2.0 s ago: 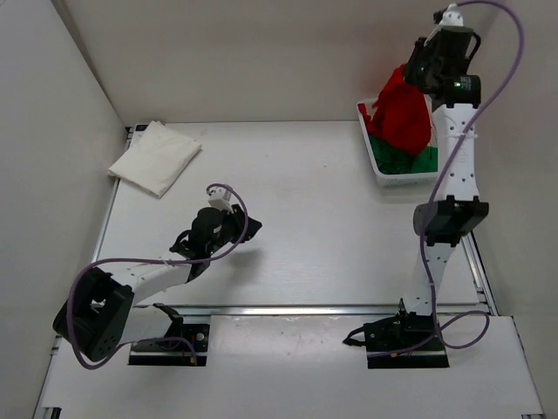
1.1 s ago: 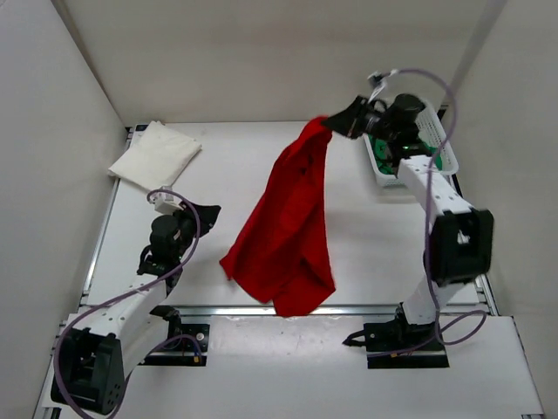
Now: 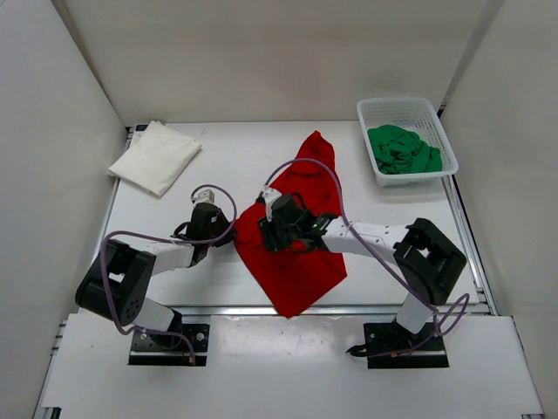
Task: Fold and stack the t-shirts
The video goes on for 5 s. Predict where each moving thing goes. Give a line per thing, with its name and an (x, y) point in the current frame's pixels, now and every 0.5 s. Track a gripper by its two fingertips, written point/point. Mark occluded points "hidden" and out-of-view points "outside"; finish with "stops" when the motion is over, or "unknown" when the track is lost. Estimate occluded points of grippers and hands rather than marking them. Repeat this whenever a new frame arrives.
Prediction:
red t-shirt: (296, 230) (293, 229) (292, 229) (292, 229) (292, 229) (290, 223) (282, 209) (279, 204) (279, 203) (281, 187) (285, 170)
robot's left gripper: (233, 232)/(235, 231) (225, 225)/(231, 221) (222, 227)/(227, 223) (221, 228)/(226, 224) (223, 228)/(228, 224) (239, 202)/(239, 202) (216, 165)/(222, 159) (195, 239)/(202, 233) (195, 243)/(200, 238) (204, 193)/(204, 193) (130, 78)/(130, 78)
robot's right gripper: (263, 245)/(272, 239) (253, 244)/(263, 235) (245, 244)/(254, 234) (247, 238)/(255, 230) (252, 232)/(255, 229) (320, 190)/(322, 190) (369, 237)/(371, 238) (353, 250)/(355, 251) (350, 248)/(352, 249) (363, 206)/(365, 207) (386, 61)/(391, 61)

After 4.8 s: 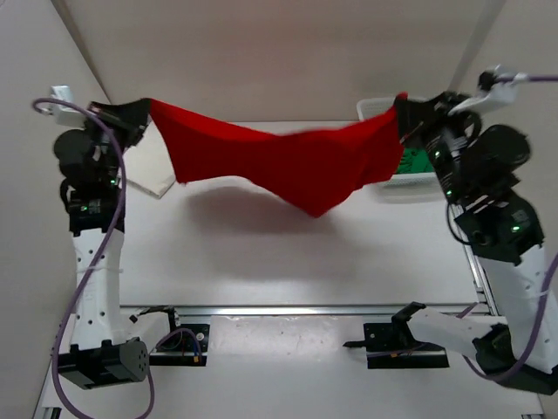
red t-shirt: (284, 157) (287, 193) (283, 151) (306, 67) (299, 118) (289, 179) (286, 197) (286, 187) stops
robot's left gripper: (149, 99)/(149, 99) (148, 105)/(148, 105) (189, 113)/(189, 113) (150, 51)/(150, 51) (175, 202)/(175, 202) (175, 237)/(175, 237) (190, 218)/(190, 218) (188, 187)/(188, 187) (183, 191)/(188, 184) (183, 225)/(189, 215) (192, 211)/(192, 211)
robot's right gripper: (395, 100)/(399, 100) (379, 49)/(384, 48) (364, 54)/(367, 54) outside (358, 219)/(361, 219) (357, 261)/(360, 262) (365, 231)/(367, 232) (355, 174)/(357, 176) (344, 154)/(353, 157) (367, 208)/(372, 210) (371, 221)/(379, 228)

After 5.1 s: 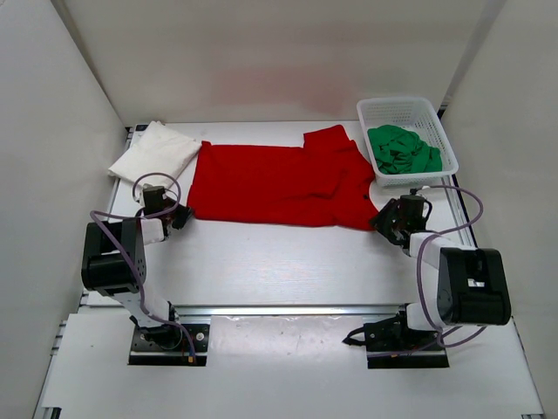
red t-shirt: (286, 183) (284, 193) (282, 208) (282, 216) stops
robot's left gripper: (192, 211)/(192, 211) (186, 214)/(186, 214) (175, 253)/(175, 252) (185, 245)/(189, 241) (233, 233)/(233, 233) (234, 242)/(234, 242) (242, 243)/(242, 243) (241, 250)/(241, 250) (228, 228)/(231, 227) (197, 179)/(201, 176) (182, 181)/(189, 176)
robot's right gripper: (371, 220)/(379, 226) (377, 221)/(379, 223) (379, 253)/(381, 255) (377, 238)/(380, 240) (334, 231)/(336, 231) (322, 226)/(324, 227) (314, 200)/(315, 201) (340, 246)/(343, 247) (342, 240)/(347, 241) (317, 246)/(320, 246) (318, 242)/(321, 242)

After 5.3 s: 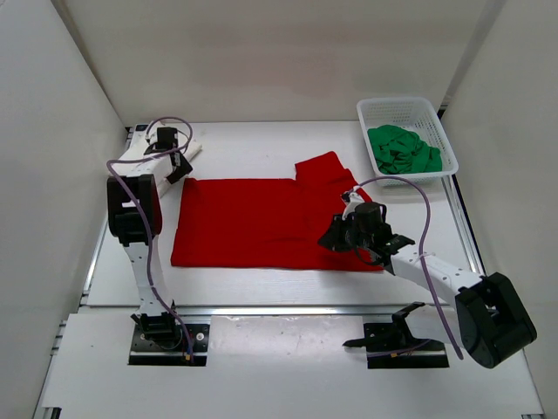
red t-shirt: (281, 221) (281, 221) (281, 221) (281, 221) (281, 221) (281, 221) (281, 221) (279, 225) (276, 231) (278, 237) (281, 240)
robot's left gripper: (178, 179)/(186, 174) (180, 180)/(186, 176) (183, 181)/(183, 181) (188, 185)/(188, 185) (196, 180)/(196, 180) (190, 180)/(190, 180) (191, 180)/(191, 180) (189, 181)/(189, 181) (177, 187)/(177, 187) (178, 200)/(178, 200) (169, 216)/(175, 208)
robot's right gripper: (317, 241)/(320, 241) (315, 223)/(318, 223) (314, 208)/(318, 208) (333, 159)/(343, 161) (330, 147)/(341, 148) (328, 154)/(337, 155) (331, 154)/(334, 154) (353, 177)/(355, 177) (364, 203)/(366, 204) (367, 232)/(370, 232) (368, 251)/(376, 254)

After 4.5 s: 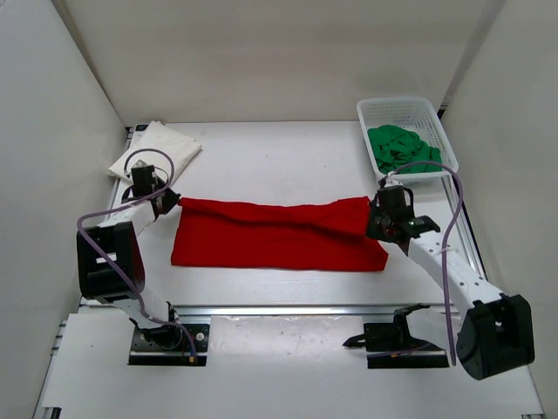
robot's left gripper: (178, 199)/(178, 199) (170, 217)/(176, 208) (218, 211)/(225, 207) (220, 232)/(226, 228) (221, 230)/(226, 226) (219, 218)/(223, 214) (212, 205)/(216, 201) (207, 208)/(210, 203) (196, 212)/(199, 207) (206, 205)/(211, 197) (275, 241)/(282, 238)
robot's right gripper: (367, 230)/(369, 231) (368, 252)/(375, 255) (333, 227)/(341, 227) (327, 226)/(332, 226) (324, 247)/(326, 247) (330, 242)/(333, 242) (370, 213)/(379, 218) (366, 204)/(375, 210) (374, 204)/(375, 206) (366, 200)/(370, 202) (340, 246)/(342, 247)

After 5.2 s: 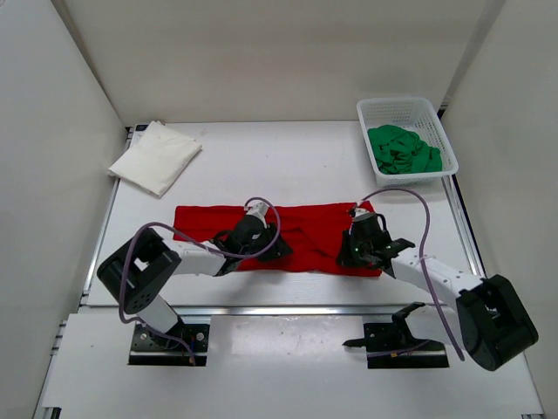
red t-shirt: (277, 239) (277, 239) (277, 239) (277, 239) (277, 239) (277, 240) (277, 240) (277, 240) (254, 209) (249, 203) (249, 203)
robot's left gripper: (284, 252)/(292, 250) (306, 244)/(311, 242) (307, 247)/(311, 245) (310, 245)/(310, 245) (305, 247)/(305, 247) (293, 253)/(298, 249) (282, 242)/(287, 239) (242, 228)/(247, 226) (232, 237)/(238, 234) (224, 236)/(232, 232) (225, 233)/(232, 229)
robot's right gripper: (337, 260)/(339, 260) (346, 245)/(349, 245) (345, 240)/(348, 240) (344, 238)/(347, 239) (348, 249)/(350, 250) (349, 251)/(352, 251) (351, 260)/(354, 261) (331, 224)/(334, 224) (281, 159)/(285, 159) (278, 181)/(286, 180) (248, 237)/(257, 236)

